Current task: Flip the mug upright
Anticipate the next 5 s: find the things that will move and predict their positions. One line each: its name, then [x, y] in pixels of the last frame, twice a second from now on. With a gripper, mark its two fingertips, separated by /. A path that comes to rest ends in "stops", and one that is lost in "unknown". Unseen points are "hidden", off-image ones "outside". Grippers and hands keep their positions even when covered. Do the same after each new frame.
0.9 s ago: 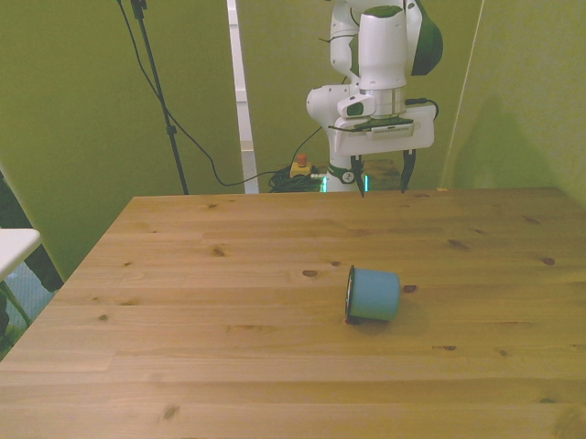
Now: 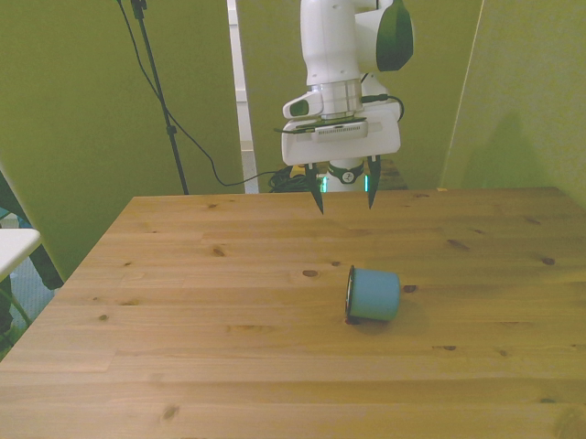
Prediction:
blue enamel mug: [373, 294] [373, 294] [373, 294] [373, 294] [373, 294] [373, 294] [375, 295] [378, 295] [385, 295] [400, 294] [383, 277]
gripper: [326, 204]/[369, 200] [326, 219]/[371, 213] [320, 249]/[367, 239] [336, 273]/[381, 257] [352, 286]/[393, 264] [366, 284]/[403, 255] [378, 284]/[413, 254] [384, 286]/[418, 255] [384, 286]/[415, 259] [394, 280]/[407, 268] [404, 267]/[405, 267]

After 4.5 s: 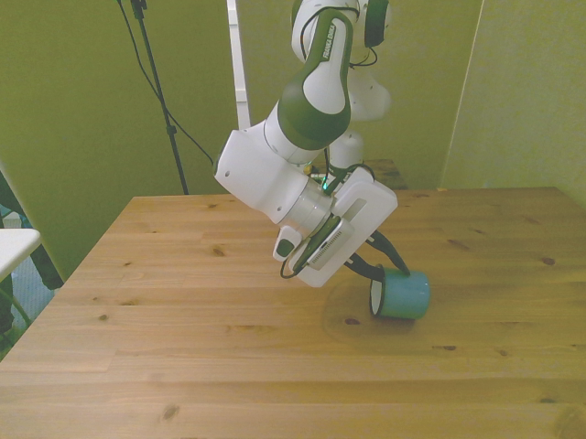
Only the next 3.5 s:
blue enamel mug: [400, 294] [383, 277] [366, 260] [348, 253] [334, 262] [334, 271] [334, 273] [330, 278]
gripper: [394, 280]/[407, 268] [404, 267]/[405, 267] [385, 237]/[385, 237] [364, 231]/[364, 231] [354, 244]/[354, 244] [354, 253]/[354, 253] [354, 257]/[354, 257] [351, 257]/[359, 257]

